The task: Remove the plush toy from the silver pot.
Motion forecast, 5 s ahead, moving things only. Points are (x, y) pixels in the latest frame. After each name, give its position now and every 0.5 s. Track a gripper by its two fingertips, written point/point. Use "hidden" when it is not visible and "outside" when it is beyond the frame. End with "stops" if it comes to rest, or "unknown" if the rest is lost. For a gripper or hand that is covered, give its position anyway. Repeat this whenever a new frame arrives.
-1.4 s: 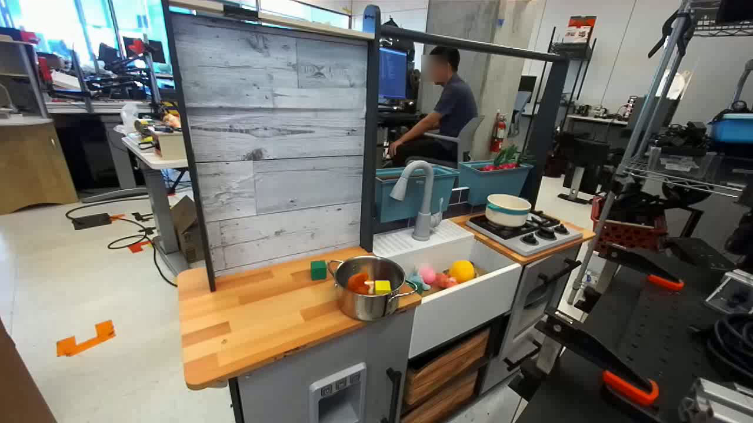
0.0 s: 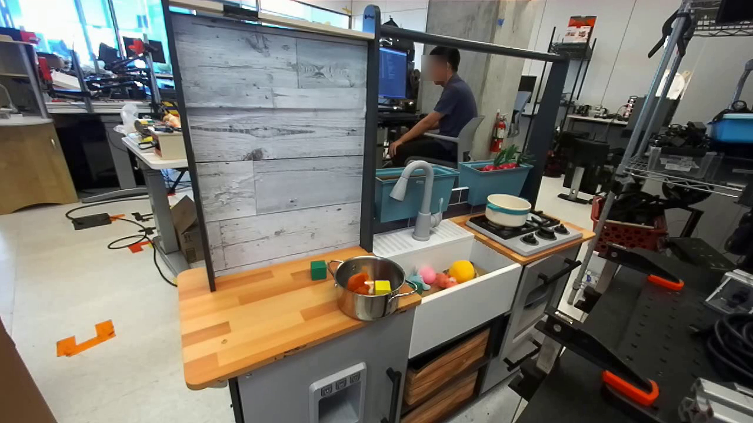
gripper: (732, 20)/(737, 21) (732, 20)/(737, 21) (710, 30)/(710, 31) (570, 102)/(546, 108) (494, 165)/(464, 173) (449, 210)/(418, 222) (422, 232)/(391, 247) (413, 245)/(381, 260) (405, 252)/(373, 267) (396, 263)/(363, 280) (395, 274)/(362, 292)

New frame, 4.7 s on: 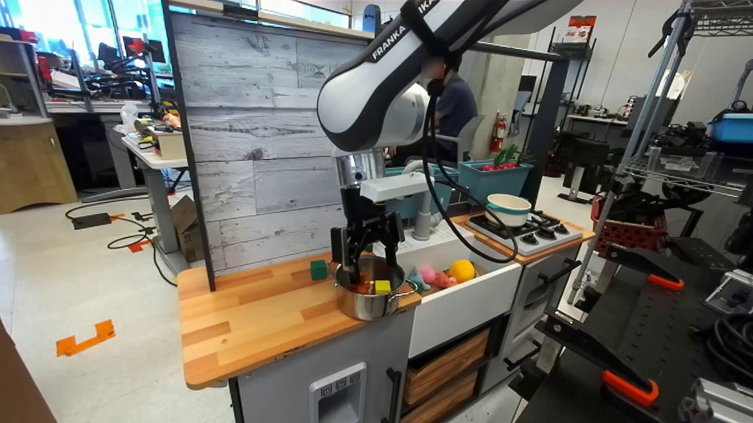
orange-brown plush toy: (361, 286) (366, 285) (369, 284) (362, 275) (354, 266) (338, 241) (319, 229) (308, 238) (298, 239) (287, 240) (305, 270)
silver pot: (369, 288) (373, 287) (375, 286) (369, 280) (362, 275) (356, 270) stops
yellow block: (382, 289) (386, 288) (384, 287) (380, 282) (377, 276) (371, 272) stops
gripper: (392, 265)/(359, 282) (398, 277)/(366, 295) (394, 279)/(373, 290) (378, 277)/(376, 277) (370, 266)/(368, 267) (344, 234)/(343, 234) (338, 220)/(337, 221) (316, 246)/(315, 247) (298, 252)/(297, 252) (292, 235)/(291, 236) (319, 261)/(318, 262)

